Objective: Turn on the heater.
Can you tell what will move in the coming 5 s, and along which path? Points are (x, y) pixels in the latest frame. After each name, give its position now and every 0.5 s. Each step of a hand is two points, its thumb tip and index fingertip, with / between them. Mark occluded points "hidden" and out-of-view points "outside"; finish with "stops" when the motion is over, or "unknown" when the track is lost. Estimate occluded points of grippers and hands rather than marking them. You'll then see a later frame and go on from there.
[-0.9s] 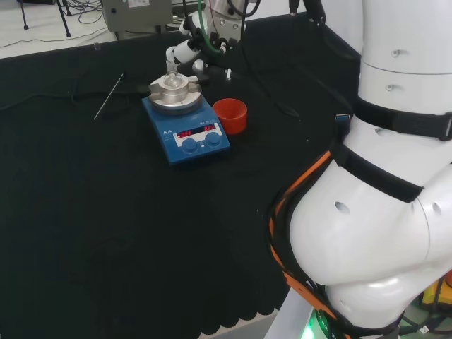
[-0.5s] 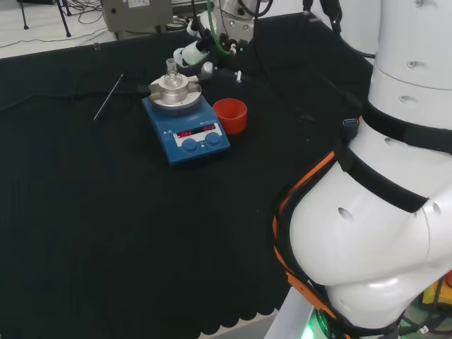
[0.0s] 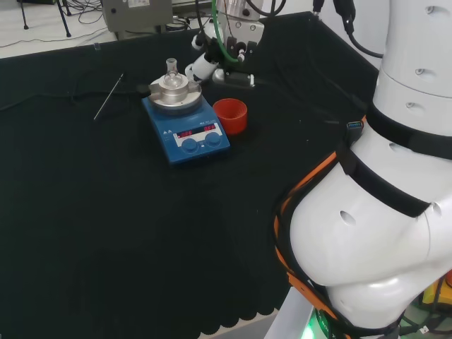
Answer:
white and black robot hand: (191, 76)/(196, 46) (203, 108)/(201, 80) (208, 133)/(199, 113) (208, 149)/(196, 131) (205, 150)/(192, 133) (202, 151)/(189, 135) (201, 152)/(187, 137) (201, 153)/(187, 139) (202, 154)/(189, 140) stops

